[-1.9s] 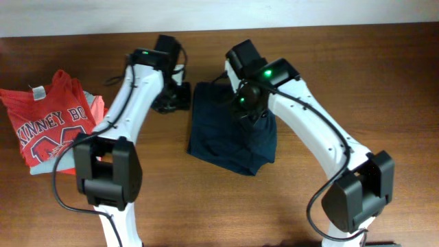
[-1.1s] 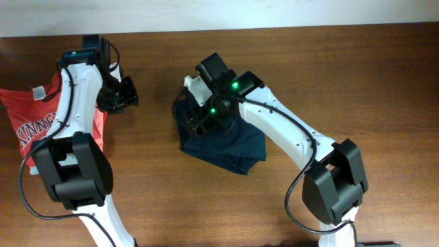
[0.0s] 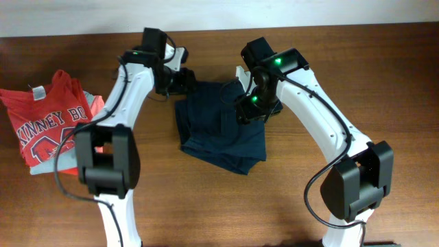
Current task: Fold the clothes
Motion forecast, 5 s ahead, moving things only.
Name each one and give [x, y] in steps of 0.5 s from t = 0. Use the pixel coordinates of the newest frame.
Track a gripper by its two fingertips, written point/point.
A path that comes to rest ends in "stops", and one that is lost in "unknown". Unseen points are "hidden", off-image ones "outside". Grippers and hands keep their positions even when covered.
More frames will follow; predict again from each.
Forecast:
navy folded garment: [222, 126] [220, 124] [217, 123] [219, 126] [220, 126] [217, 124] [215, 122] [213, 117] [213, 117] [213, 118] [212, 127]
robot's left gripper: [184, 90]/[199, 88] [199, 97]/[201, 97] [189, 94]/[189, 94] [196, 102]/[196, 102] [188, 105]/[188, 105] [179, 108]/[181, 108] [168, 107]/[180, 107] [153, 81]/[171, 80] [171, 61]/[196, 72] [181, 87]/[201, 97] [189, 108]/[189, 108]
robot's right gripper: [239, 122]/[256, 116] [241, 123]/[256, 118] [233, 126]/[241, 123] [207, 145]/[211, 143] [209, 154]/[212, 153] [210, 157]/[213, 156] [225, 161]/[228, 160] [245, 130]/[249, 129] [253, 130]/[256, 129] stops

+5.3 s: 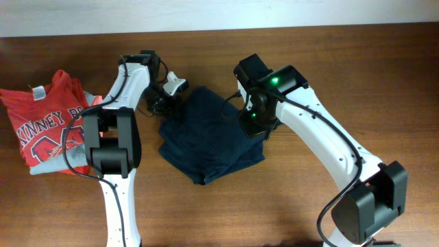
navy folded garment: [211, 136] [211, 137] [212, 139] [147, 99] [123, 86] [98, 81] [72, 77] [47, 72] [58, 74] [67, 69] [58, 82]
robot's left gripper: [181, 120]/[184, 120] [177, 118]/[191, 120] [182, 123]/[182, 123] [135, 87]/[135, 87] [93, 76]/[94, 77] [25, 84]/[26, 84] [33, 60]/[33, 60] [32, 65]/[32, 65] [42, 68]/[42, 68] [54, 59]/[54, 59] [55, 73]/[55, 72]
robot's right gripper: [253, 131]/[257, 129] [255, 132]/[259, 130] [261, 129]/[265, 128] [292, 118]/[296, 117] [294, 120]/[298, 119] [295, 122]/[299, 121] stops

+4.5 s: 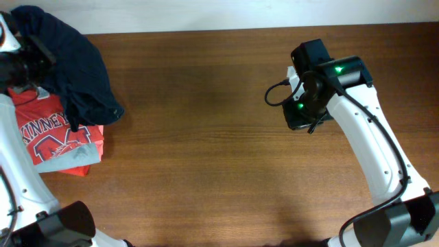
navy folded garment: [67, 69] [58, 82] [50, 93] [44, 100] [45, 106] [47, 108] stops
robot's left gripper: [54, 59]/[54, 59] [55, 73]/[55, 72] [14, 98]/[15, 97] outside outside/[6, 112] outside/[8, 110] [48, 85]/[66, 77] [116, 72]/[151, 73] [105, 83]/[143, 85] [100, 125]/[142, 131] [107, 164]/[148, 170]
robot's right gripper: [295, 123]/[299, 122] [296, 125]/[300, 124] [296, 125]/[300, 124] [296, 125]/[300, 124] [296, 125]/[300, 124] [296, 125]/[300, 124] [271, 106]/[296, 101] [272, 86]/[305, 81] [298, 104]/[337, 100] [312, 155]/[352, 150] [312, 160]/[352, 156]

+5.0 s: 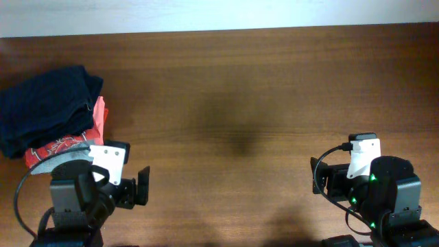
robot's left gripper: [107, 164]/[148, 170] [108, 168]/[148, 174] [109, 168]/[149, 175] [109, 168]/[149, 175] [109, 168]/[149, 175] [109, 168]/[149, 175] [106, 169]/[147, 176] [109, 175]/[149, 180] [114, 153]/[152, 157] stops
robot's right gripper: [312, 160]/[352, 156] [318, 164]/[359, 162] [319, 158]/[358, 157] [317, 142]/[356, 141] [308, 150]/[345, 147] stops

